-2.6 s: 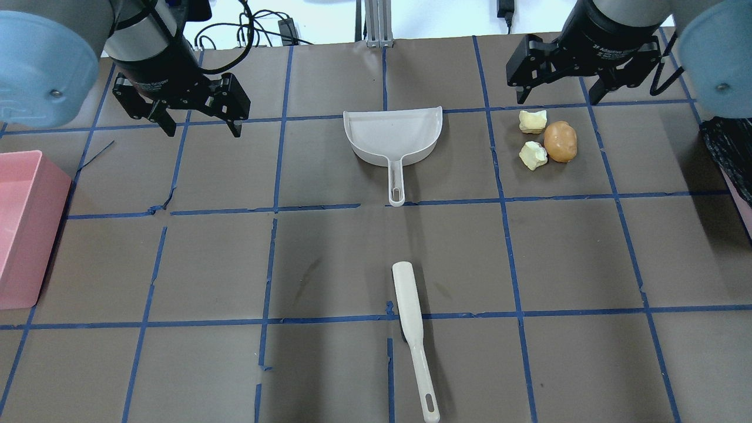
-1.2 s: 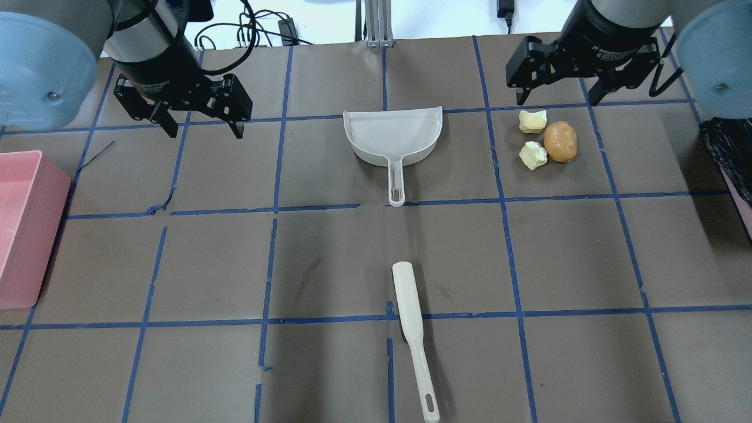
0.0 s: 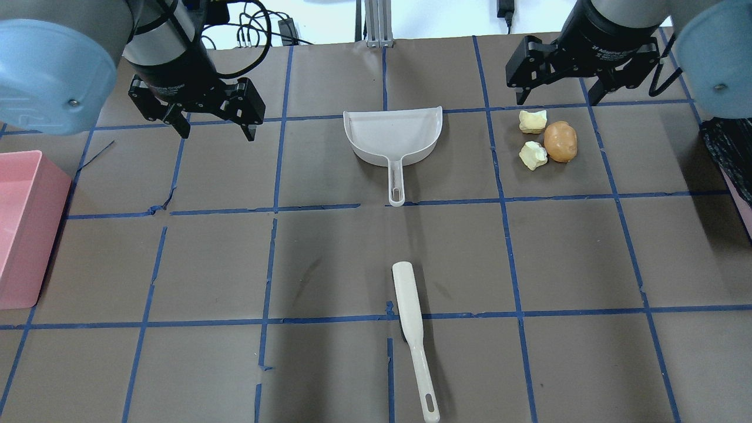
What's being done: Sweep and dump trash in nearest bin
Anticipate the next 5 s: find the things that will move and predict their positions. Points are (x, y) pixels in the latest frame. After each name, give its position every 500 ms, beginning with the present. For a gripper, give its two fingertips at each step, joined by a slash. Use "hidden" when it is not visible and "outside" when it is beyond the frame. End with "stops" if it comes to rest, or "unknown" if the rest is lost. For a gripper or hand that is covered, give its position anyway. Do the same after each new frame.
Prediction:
robot's left gripper: (190, 133)/(250, 136) (191, 134)/(250, 136) (195, 136)/(253, 138) (198, 137)/(257, 139) (228, 174)/(288, 173) (268, 217)/(327, 216) (316, 285)/(376, 282) (359, 336)/(419, 333) (398, 343)/(452, 340) (388, 354)/(438, 353) (392, 361)/(441, 360)

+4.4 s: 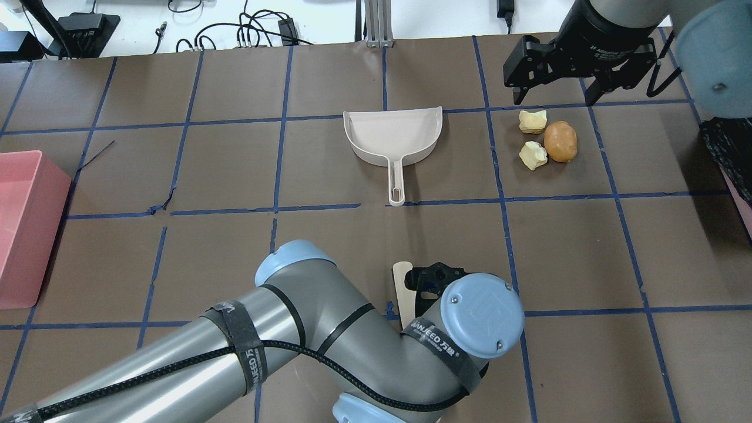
white hand brush: (414, 338) (414, 338) (414, 338) (414, 338) (414, 338) (418, 338) (414, 334) (401, 327) (388, 319) (370, 301) (340, 270)
robot's left gripper: (394, 351)/(445, 350) (390, 359)/(440, 358) (399, 367)/(444, 367) (404, 375)/(448, 375) (404, 377)/(445, 377) (408, 378)/(438, 378) (417, 375)/(432, 375) (407, 378)/(423, 378) (381, 362)/(397, 363) (362, 341)/(378, 342) (334, 307)/(349, 310)
robot's right gripper: (517, 100)/(582, 102) (516, 99)/(581, 102) (519, 100)/(585, 103) (520, 101)/(585, 104) (519, 101)/(585, 104) (519, 101)/(584, 104) (517, 101)/(582, 104) (522, 102)/(586, 101) (494, 99)/(547, 96) (471, 92)/(516, 87) (444, 97)/(486, 91)

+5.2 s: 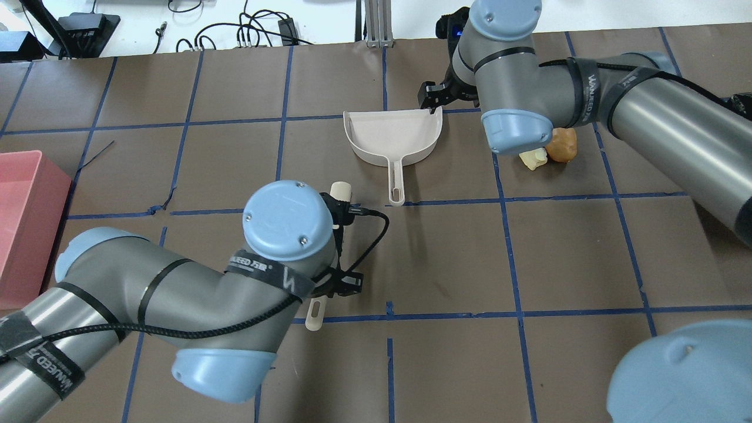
white hand brush: (328, 256) (300, 233) (287, 227) (287, 224) (288, 220) (288, 217) (290, 216) (299, 210) (319, 200) (363, 182) (428, 164)
white dustpan: (394, 143) (394, 143) (394, 143) (394, 143) (393, 143) (393, 137) (416, 117) (498, 92) (574, 77) (634, 84) (657, 95)
robot's left gripper: (316, 290)/(331, 292) (283, 261)/(297, 261) (278, 260)/(292, 260) (278, 256)/(292, 256) (278, 250)/(292, 251) (278, 250)/(292, 250) (278, 250)/(292, 250) (284, 241)/(298, 241) (304, 237)/(318, 237) (358, 213)/(372, 213) (416, 199)/(430, 199)
robot's right gripper: (431, 110)/(472, 105) (396, 147)/(437, 144) (374, 167)/(415, 166) (375, 179)/(412, 178) (382, 185)/(406, 185) (387, 183)/(402, 183) (405, 160)/(420, 159) (494, 121)/(510, 119) (625, 102)/(640, 97) (720, 110)/(726, 98) (743, 95)/(741, 82)

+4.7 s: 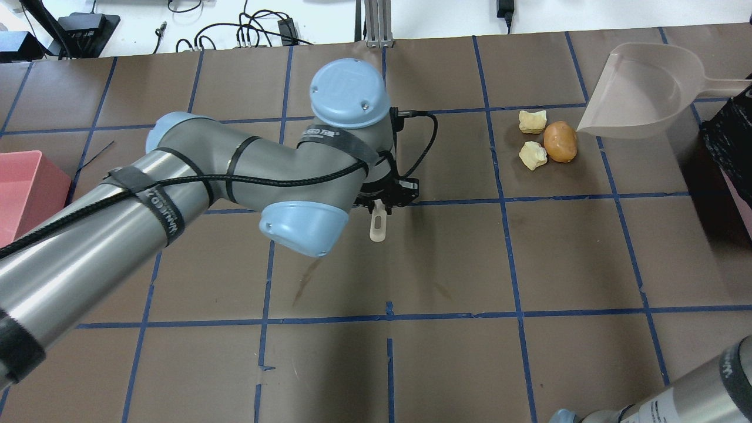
white hand brush: (381, 174) (445, 162) (484, 159) (510, 162) (515, 167) (517, 164) (519, 162) (521, 161) (523, 159) (528, 158) (537, 159)
white dustpan: (651, 90) (656, 100) (644, 122) (623, 132) (610, 132) stops
robot's left gripper: (375, 208)/(389, 209) (435, 194)/(449, 194) (482, 191)/(495, 191) (510, 193)/(523, 192) (512, 198)/(525, 198) (512, 195)/(525, 195) (516, 189)/(528, 189) (514, 190)/(527, 191) (516, 189)/(529, 189) (521, 188)/(534, 188) (532, 192)/(545, 192)
robot's right gripper: (735, 105)/(739, 93) (737, 98)/(733, 85) (717, 118)/(711, 106) (691, 121)/(685, 110) (676, 122)/(671, 111) stops

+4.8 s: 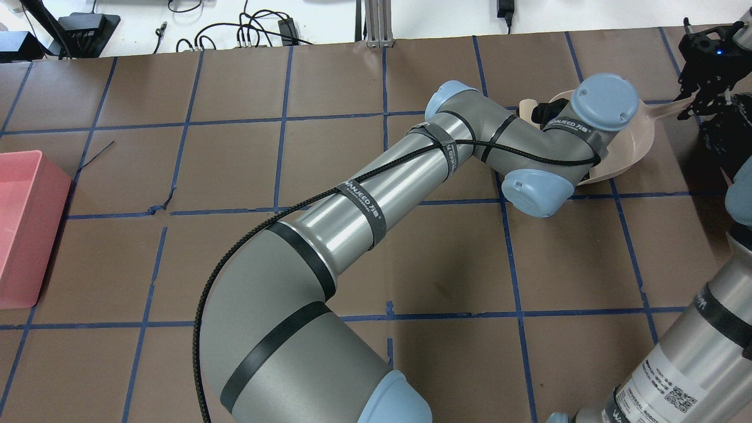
white hand brush: (533, 157) (541, 161) (550, 165) (560, 165) (567, 167) (576, 168) (585, 169) (584, 170) (576, 170) (571, 169) (580, 171)
robot's left gripper: (528, 188)/(541, 188) (536, 195)/(548, 195) (544, 198)/(557, 198) (556, 200)/(569, 200) (564, 205)/(577, 205) (573, 207)/(586, 208) (582, 209)/(595, 209) (582, 211)/(595, 211) (567, 213)/(580, 214) (566, 212)/(579, 213) (572, 211)/(585, 213)

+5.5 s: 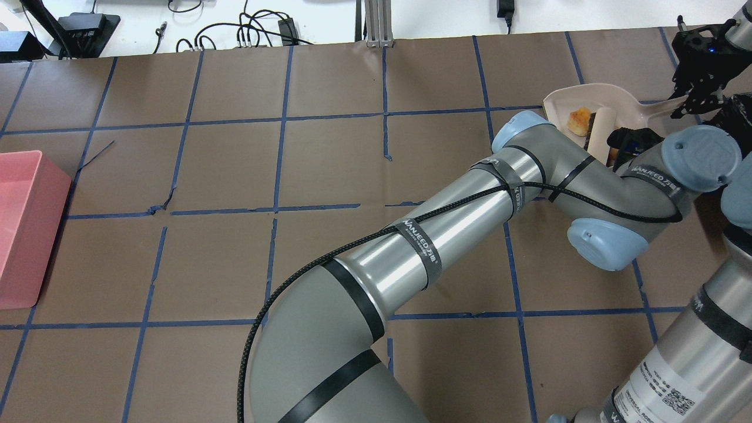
white hand brush: (590, 167) (591, 158) (567, 146) (496, 120) (416, 91) (348, 114) (284, 173) (313, 206) (356, 230) (393, 248) (392, 255)
white dustpan: (604, 129) (604, 129) (610, 119) (654, 96) (706, 71) (747, 80) hidden hidden hidden hidden hidden
brown bread roll: (613, 148) (613, 144) hidden hidden (718, 95) hidden hidden hidden hidden hidden hidden
bread chunk with orange crust: (580, 122) (580, 120) hidden hidden (700, 63) hidden hidden hidden hidden hidden hidden
pale yellow bread chunk: hidden hidden hidden hidden (679, 102) (738, 100) hidden hidden hidden hidden hidden
robot's left gripper: (578, 206)/(591, 209) (579, 199)/(592, 203) (554, 179)/(567, 182) (508, 151)/(522, 153) (409, 130)/(422, 131) (317, 169)/(330, 168) (268, 208)/(281, 209) (292, 236)/(306, 237) (356, 273)/(369, 274) (386, 279)/(400, 279) (383, 285)/(396, 284)
robot's right gripper: (671, 120)/(666, 109) (671, 120)/(666, 109) (670, 115)/(666, 104) (691, 116)/(689, 104) outside outside outside outside outside outside outside

